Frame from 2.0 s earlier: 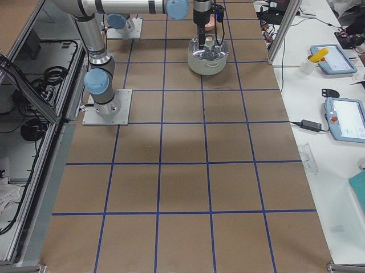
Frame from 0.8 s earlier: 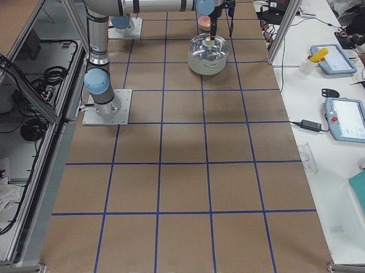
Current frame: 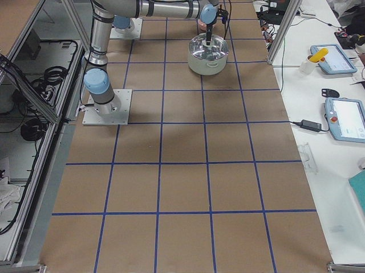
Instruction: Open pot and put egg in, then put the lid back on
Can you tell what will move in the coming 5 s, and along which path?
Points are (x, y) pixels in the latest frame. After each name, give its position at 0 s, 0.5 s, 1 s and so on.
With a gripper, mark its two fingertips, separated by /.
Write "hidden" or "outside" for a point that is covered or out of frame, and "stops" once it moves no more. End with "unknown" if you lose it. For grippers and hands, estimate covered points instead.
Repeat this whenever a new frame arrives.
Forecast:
glass pot lid: (209, 47) (209, 45) (210, 43) (208, 44) (203, 47) (201, 47) stops
robot's left gripper: outside (202, 2)/(214, 4) (203, 7)/(214, 10) (204, 10)/(215, 12) (204, 15)/(216, 17) (202, 19)/(213, 22) (200, 22)/(211, 25) (201, 23)/(211, 26) (201, 24)/(211, 27) (200, 25)/(210, 28) (203, 27)/(209, 28)
robot's right gripper: (209, 37)/(208, 46) (209, 40)/(209, 46) (212, 37)/(211, 42) (209, 35)/(209, 40) (204, 39)/(204, 45) (201, 39)/(200, 45) stops

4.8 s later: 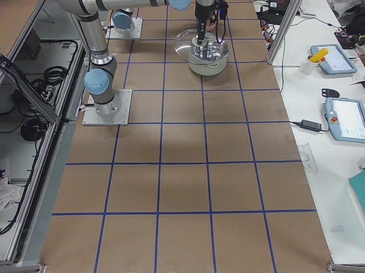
brown egg: hidden hidden hidden hidden hidden hidden hidden (211, 21) (210, 31) (208, 46) (208, 54)
robot's left gripper: (201, 26)/(210, 29) (204, 27)/(209, 28) (204, 27)/(209, 28) (204, 26)/(210, 27) (206, 21)/(211, 22) (204, 11)/(210, 12) (210, 12)/(216, 13) (214, 28)/(221, 28) (212, 42)/(219, 42) (207, 49)/(214, 50) (204, 45)/(217, 46)

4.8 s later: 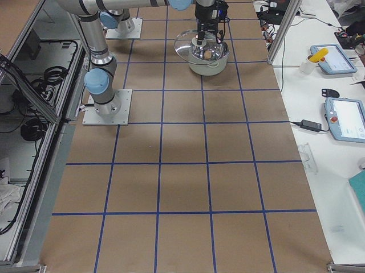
glass pot lid: (198, 46) (202, 44) (205, 42) (208, 42) (209, 44) (209, 46) stops
robot's left gripper: (204, 48)/(215, 49) (203, 34)/(217, 35) (199, 7)/(212, 10) outside outside outside stops
robot's right gripper: (200, 38)/(199, 44) (202, 40)/(202, 46) (207, 35)/(207, 41) (208, 35)/(209, 40) (209, 38)/(209, 43) (209, 40)/(209, 45) (209, 41)/(209, 45) (209, 41)/(210, 46) (210, 42)/(210, 47) (209, 37)/(210, 46) (203, 29)/(203, 39)

